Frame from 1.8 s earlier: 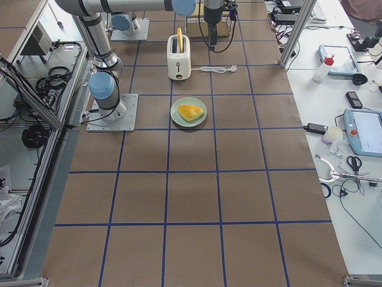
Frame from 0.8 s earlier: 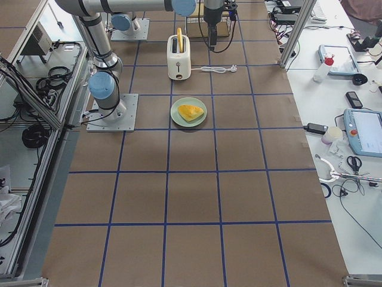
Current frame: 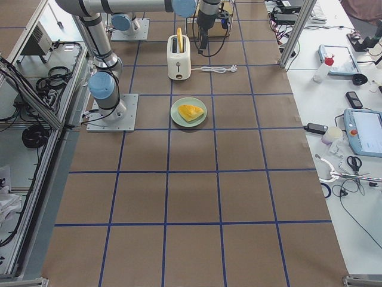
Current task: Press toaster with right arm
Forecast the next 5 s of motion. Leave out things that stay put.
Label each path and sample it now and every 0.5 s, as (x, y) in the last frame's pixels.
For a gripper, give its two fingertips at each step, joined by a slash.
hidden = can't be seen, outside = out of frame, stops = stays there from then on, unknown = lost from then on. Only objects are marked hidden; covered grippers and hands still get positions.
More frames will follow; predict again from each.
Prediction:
robot's right gripper: (200, 41)/(201, 53) (184, 47)/(183, 52) (179, 50)/(179, 50) (177, 55)/(177, 55) (179, 59)/(179, 59) (182, 61)/(182, 61) (182, 60)/(182, 61) (179, 61)/(179, 61) stops

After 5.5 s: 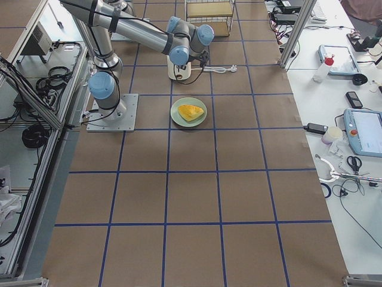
robot's right gripper: (180, 65)/(180, 65) (180, 67)/(180, 67) (178, 70)/(178, 70) (178, 72)/(178, 72) (181, 70)/(181, 70) (186, 62)/(186, 62) (196, 53)/(196, 53) (208, 44)/(206, 51) (216, 36)/(218, 48) (214, 38)/(219, 49) (214, 32)/(216, 45)

